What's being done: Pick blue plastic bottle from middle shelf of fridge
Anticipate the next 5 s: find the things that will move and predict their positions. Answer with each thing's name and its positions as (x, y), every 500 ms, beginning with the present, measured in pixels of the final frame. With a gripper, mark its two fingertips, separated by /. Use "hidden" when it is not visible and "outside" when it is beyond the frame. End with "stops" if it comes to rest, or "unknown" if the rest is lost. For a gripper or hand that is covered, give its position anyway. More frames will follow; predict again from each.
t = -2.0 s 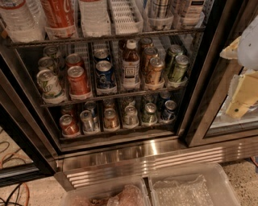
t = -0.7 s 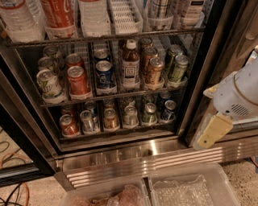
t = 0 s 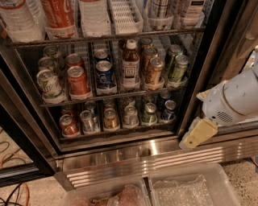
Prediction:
robot gripper with yellow fingers: (183, 148)/(198, 96) (181, 143)/(201, 95) (173, 132)/(202, 93) (165, 120)/(201, 89) (163, 117)/(200, 86) (156, 119)/(190, 86) (143, 116)/(179, 85) (127, 112)/(167, 83) (115, 111)/(158, 80) (111, 112)/(155, 86) (107, 114)/(151, 91)

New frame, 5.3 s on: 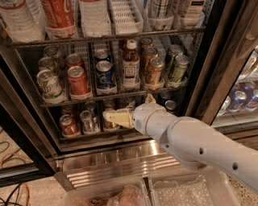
robot gripper with yellow fingers: (104, 115)/(149, 95) (103, 112)/(149, 93) (102, 109)/(149, 91) (101, 105)/(147, 89) (104, 100)/(139, 88) (109, 97)/(138, 87) (116, 91)/(135, 86) (122, 86)/(135, 84) (123, 82)/(140, 79) (120, 81)/(144, 77) (117, 78)/(144, 73)

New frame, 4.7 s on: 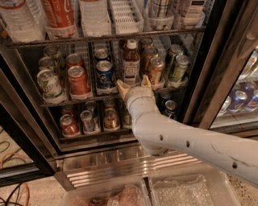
robot gripper with yellow fingers: (119, 81)/(145, 76) (117, 76)/(143, 71) (117, 74)/(142, 69) (118, 72)/(140, 68) (119, 72)/(140, 68) (119, 73)/(140, 68) (119, 73)/(140, 69) (119, 73)/(141, 68) (119, 72)/(141, 67) (120, 70)/(143, 65) (121, 69)/(144, 64)

